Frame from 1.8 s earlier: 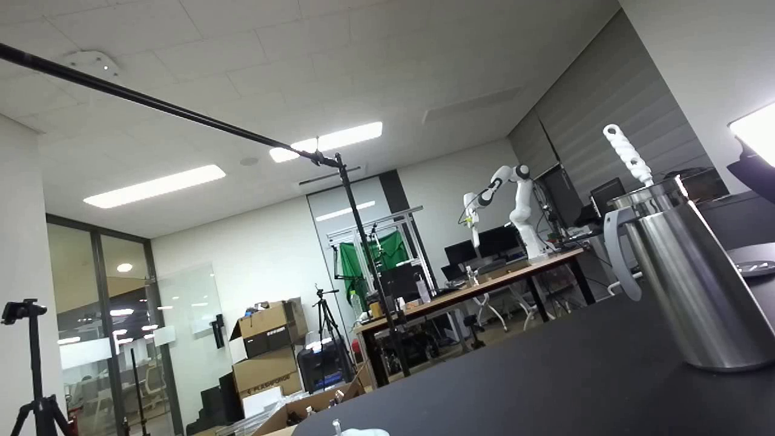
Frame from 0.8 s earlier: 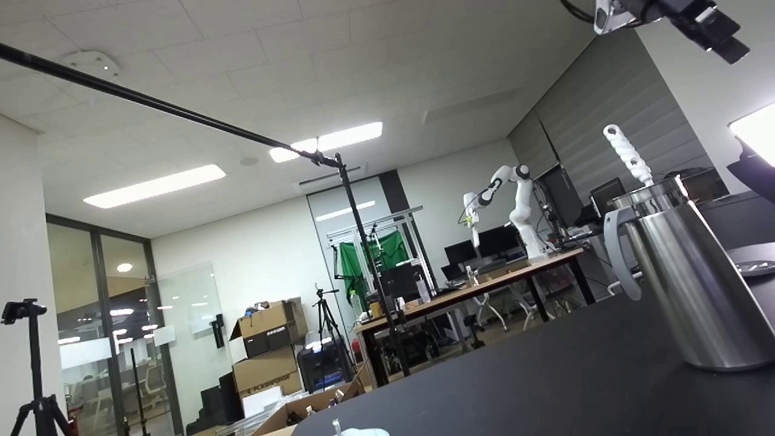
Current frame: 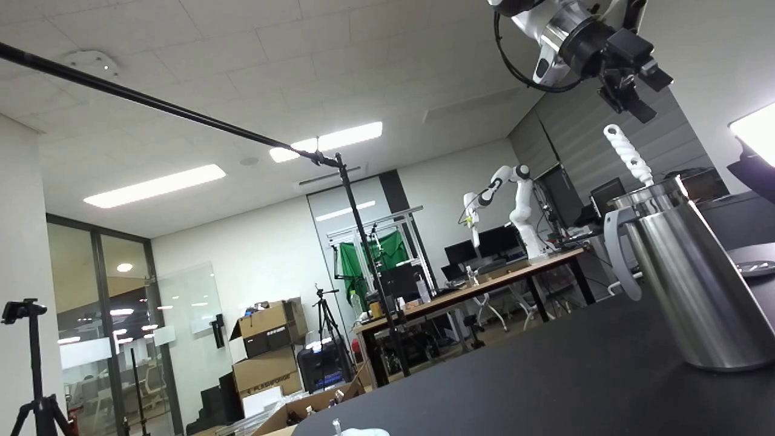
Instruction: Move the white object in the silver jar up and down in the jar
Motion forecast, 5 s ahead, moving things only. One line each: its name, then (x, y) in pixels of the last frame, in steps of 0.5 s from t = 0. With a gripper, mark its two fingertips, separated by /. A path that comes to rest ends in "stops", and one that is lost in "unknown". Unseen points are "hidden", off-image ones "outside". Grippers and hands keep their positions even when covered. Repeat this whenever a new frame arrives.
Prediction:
gripper: (650, 119)/(665, 88) (647, 121)/(663, 92) (616, 152)/(631, 128) (629, 154)/(639, 138) (639, 153)/(641, 150) (639, 159)/(645, 149) (627, 158)/(653, 130) (604, 159)/(645, 121) (598, 165)/(641, 125) (588, 172)/(631, 136) (603, 170)/(627, 151)

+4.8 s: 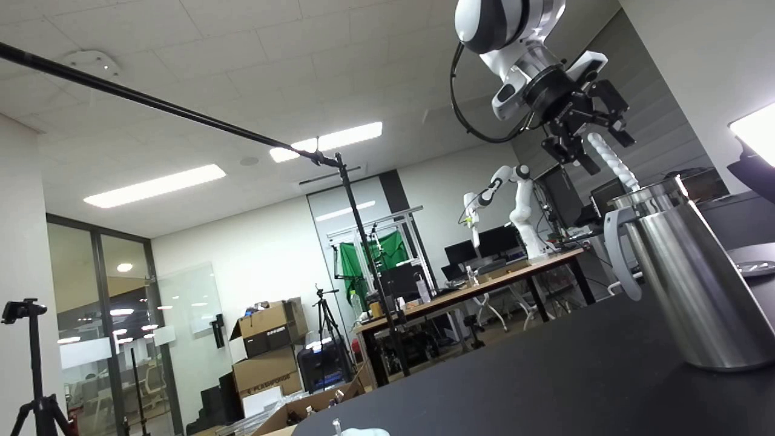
white bottle brush: (664, 231) (653, 209) (642, 187) (631, 165) (650, 174) (667, 187) (656, 171) (678, 175) (678, 150) (705, 159) (729, 165)
silver jar with handle: (690, 274) (690, 274) (690, 274) (690, 274) (703, 270) (722, 265) (724, 264) (729, 263) (754, 258) (768, 252) (774, 243)
gripper: (595, 173)/(628, 146) (613, 164)/(623, 156) (616, 139)/(624, 132) (599, 92)/(607, 85) (611, 99)/(619, 93) (637, 136)/(645, 130) (599, 77)/(607, 71) (658, 125)/(666, 118) (635, 104)/(642, 97) (640, 99)/(647, 93) (673, 114)/(680, 107)

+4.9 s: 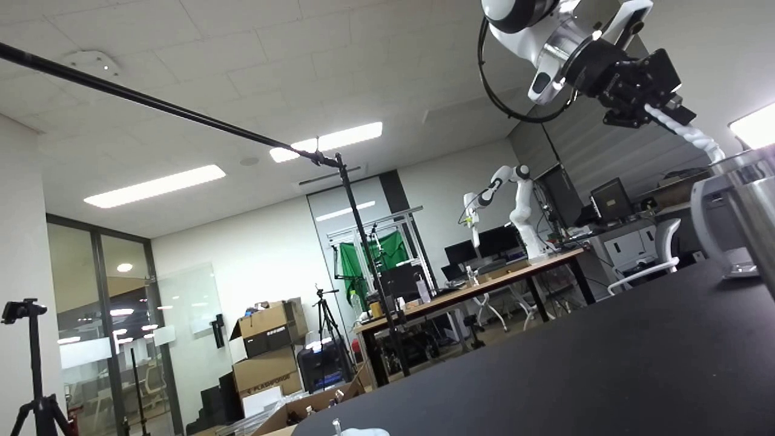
white bottle brush: (739, 183) (717, 136) (720, 141) (711, 180) (710, 200) (719, 191) (728, 182) (743, 176) (756, 173) (720, 158) (702, 157)
gripper: (681, 129)/(688, 122) (629, 69)/(636, 61) (651, 100)/(658, 94) (668, 134)/(675, 129) (660, 141)/(666, 136) (660, 138)/(666, 133) (674, 127)/(682, 121) (705, 110)/(714, 104) (718, 110)/(727, 104) (675, 99)/(682, 93) (632, 63)/(639, 56)

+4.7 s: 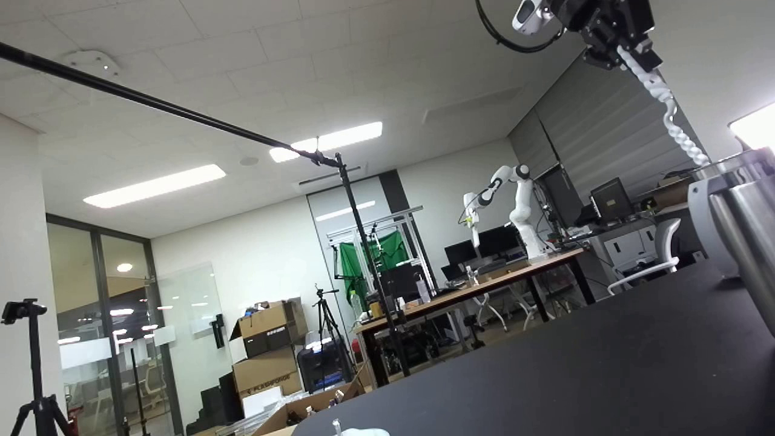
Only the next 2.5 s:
white bottle brush: (690, 145) (713, 167) (736, 189) stops
gripper: (647, 75)/(653, 69) (643, 81)/(649, 75) (684, 133)/(691, 128) (653, 96)/(660, 89) (644, 66)/(651, 59) (637, 71)/(662, 41)

